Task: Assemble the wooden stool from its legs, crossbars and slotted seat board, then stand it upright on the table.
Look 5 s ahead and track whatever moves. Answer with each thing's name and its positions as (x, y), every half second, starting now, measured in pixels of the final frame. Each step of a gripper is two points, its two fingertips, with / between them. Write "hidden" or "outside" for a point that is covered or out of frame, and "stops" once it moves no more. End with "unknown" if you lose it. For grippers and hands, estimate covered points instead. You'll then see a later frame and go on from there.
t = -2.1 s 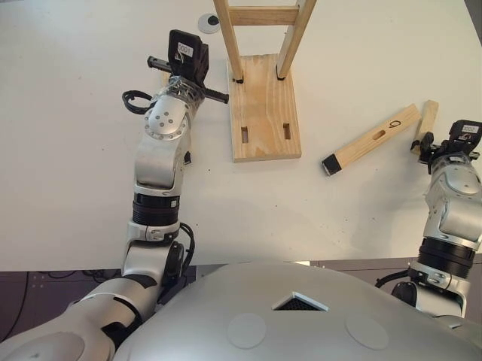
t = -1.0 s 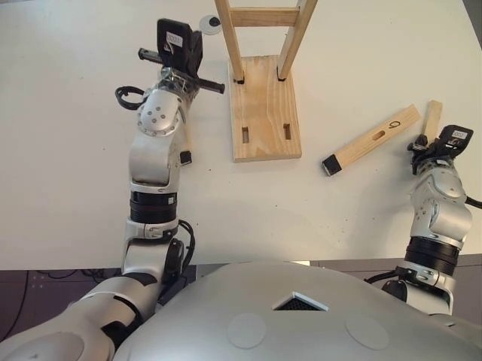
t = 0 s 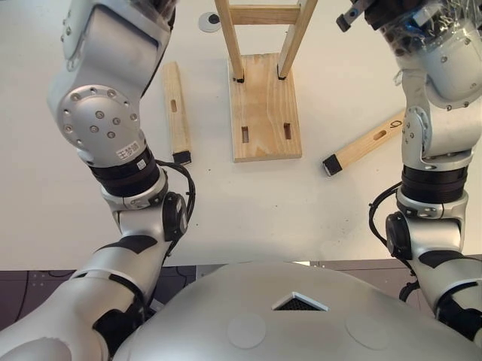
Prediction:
short wooden crossbar: hidden hidden hidden hidden hidden (133, 65) (140, 68) (153, 72) (166, 77) (165, 78) (158, 79)
left gripper: outside outside outside outside outside (114, 50)/(124, 47) (123, 53)/(134, 50) (138, 59)/(150, 56) (154, 65)/(167, 62) (154, 67)/(166, 64) (147, 74)/(161, 72)
right gripper: outside outside outside (300, 0)/(325, 0) (301, 20)/(330, 10) (303, 52)/(337, 26) (303, 66)/(339, 33) (301, 66)/(337, 33) (299, 67)/(335, 33) stops

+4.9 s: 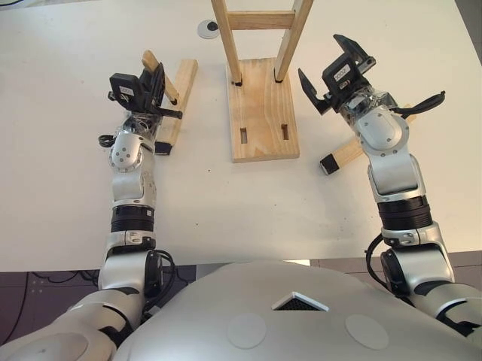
short wooden crossbar: (161, 77) (145, 84) (140, 84) (138, 74) hidden (280, 3) (264, 7) (264, 22) (274, 44) (284, 66) (277, 54)
plain slotted wooden leg: (175, 107) (161, 111) (160, 110) (165, 98) (225, 11) (303, 41) (294, 41) (302, 47) (321, 57) (341, 66) (329, 65)
wooden seat board with attached leg frame: (264, 93) (264, 93) (264, 93) (264, 93) (264, 93) (264, 93) (264, 93) (264, 93) (264, 93) (264, 93) (244, 73)
left gripper: (149, 66)/(161, 63) (141, 104)/(160, 105) (141, 129)/(161, 136) (146, 123)/(168, 128) (211, 9)/(239, 20) (268, 73)/(291, 99) (262, 71)/(282, 94) (254, 72)/(273, 92) (245, 74)/(264, 92) (235, 77)/(255, 92) (242, 91)/(261, 108)
right gripper: (298, 68)/(334, 35) (294, 68)/(330, 35) (296, 69)/(332, 37) (313, 47)/(352, 24) outside outside outside outside outside (342, 50)/(342, 30) (336, 70)/(337, 43)

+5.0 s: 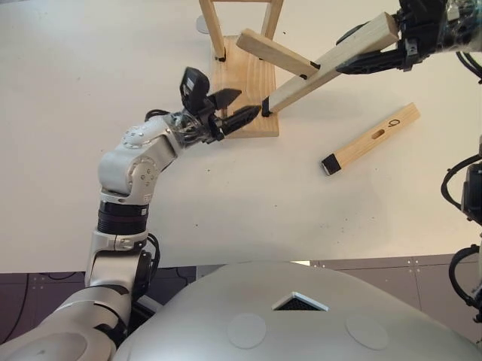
short wooden crossbar: (277, 54) (265, 53) (252, 56) (247, 57) (241, 59) (239, 61) (240, 64) (241, 66) (242, 66) (242, 65) (243, 60)
plain slotted wooden leg: (329, 65) (320, 50) (301, 44) (295, 43) (289, 42) (289, 44) (292, 48) (294, 50) (294, 51) (294, 50) (296, 46)
wooden leg marked 9: (372, 140) (372, 140) (372, 140) (372, 140) (372, 140) (372, 140) (372, 140) (372, 140) (372, 140) (348, 106) (337, 89)
wooden seat board with attached leg frame: (244, 73) (240, 67) (240, 66) (241, 66) (242, 66) (242, 65) (241, 64) (241, 64) (242, 65) (241, 65) (242, 60)
left gripper: (242, 91)/(261, 108) (228, 103)/(252, 111) (239, 104)/(264, 107) (240, 103)/(265, 106) (241, 102)/(266, 104) (247, 106)/(269, 112) (254, 112)/(276, 126) (249, 123)/(270, 138) (235, 137)/(257, 149) (239, 132)/(260, 144) (240, 124)/(261, 137)
right gripper: (336, 70)/(337, 43) (325, 54)/(324, 26) (311, 46)/(307, 14) (302, 45)/(300, 13) (292, 45)/(293, 13) (303, 44)/(307, 12) (326, 44)/(335, 10) (353, 66)/(377, 44) (380, 103)/(430, 102) (358, 99)/(397, 101) (333, 62)/(371, 57)

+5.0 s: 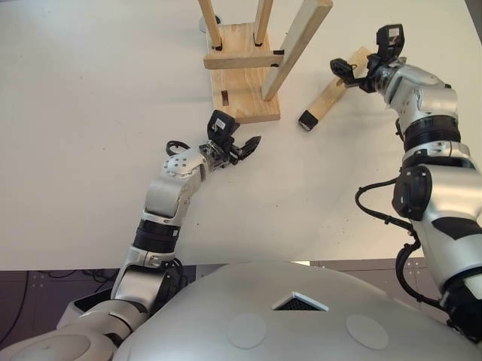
wooden leg marked 9: (337, 89) (337, 88) (336, 89) (337, 89) (341, 90) (345, 91) (348, 92) (351, 92) (359, 81) (392, 26) (379, 4)
left gripper: (240, 124)/(261, 137) (241, 113)/(263, 125) (229, 83)/(254, 99) (228, 87)/(249, 103) (232, 92)/(253, 108) (237, 97)/(257, 113) (239, 100)/(259, 116) (234, 99)/(255, 112) (235, 86)/(258, 100) (264, 28)/(288, 55) outside
right gripper: (333, 62)/(371, 57) (352, 34)/(389, 34) (326, 85)/(359, 85) (328, 81)/(364, 78) (345, 58)/(384, 54) (362, 35)/(404, 30) (372, 26)/(415, 20) (355, 72)/(390, 69) (349, 95)/(375, 95) (383, 27)/(404, 27) (368, 0)/(388, 0)

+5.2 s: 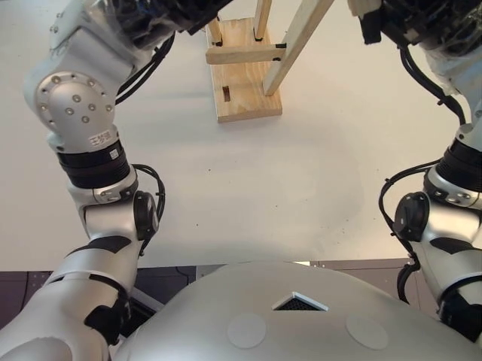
wooden leg marked 9: (361, 4) (324, 32) (317, 36) (307, 37) (282, 33) (212, 42) (170, 48) (176, 46) (171, 55) (167, 62) (168, 58)
wooden seat board with attached leg frame: (243, 57) (243, 57) (243, 57) (243, 57) (243, 57) (243, 57) (244, 57) (241, 61) (236, 67) stops
left gripper: outside outside outside outside outside outside (105, 0)/(131, 0) (114, 1)/(136, 1) (105, 17)/(130, 23) (108, 23)/(133, 44) (120, 10)/(141, 42)
right gripper: (348, 0)/(369, 0) (311, 13)/(335, 0) (303, 30)/(322, 0) (299, 44)/(314, 7) (279, 73)/(297, 25) (279, 75)/(301, 36) (280, 61)/(305, 33) (275, 46)/(299, 23) stops

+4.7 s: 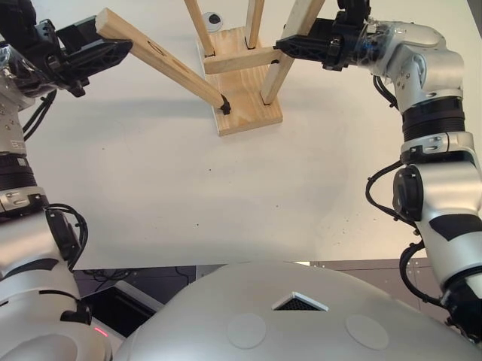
short wooden crossbar: (242, 60) (243, 61) (246, 62) (250, 64) (258, 66) (265, 64) (268, 64) (268, 65) (233, 69) (201, 67) (194, 63)
plain slotted wooden leg: (291, 44) (293, 44) (296, 46) (299, 48) (308, 52) (315, 50) (318, 49) (318, 49) (261, 77) (202, 90) (187, 86)
wooden leg marked 9: (163, 61) (172, 56) (190, 51) (204, 53) (214, 53) (221, 53) (222, 54) (219, 55) (205, 46) (195, 39) (191, 36)
wooden seat board with attached leg frame: (237, 67) (238, 68) (240, 69) (243, 69) (249, 70) (253, 70) (255, 69) (257, 68) (268, 87) (274, 99) (273, 98)
left gripper: (108, 17)/(133, 44) (128, 5)/(147, 41) (159, 2)/(177, 31) (185, 6)/(200, 37) (200, 7)/(215, 37) (210, 6)/(227, 32) (211, 6)/(228, 31) (204, 7)/(223, 34) (194, 14)/(210, 45) (156, 7)/(178, 26) (114, 29)/(140, 34)
right gripper: (275, 45)/(297, 25) (276, 47)/(299, 26) (277, 49)/(302, 29) (280, 52)/(305, 33) (287, 55)/(312, 38) (294, 46)/(320, 35) (301, 37)/(327, 29) (309, 27)/(333, 21) (261, 56)/(258, 21) outside outside

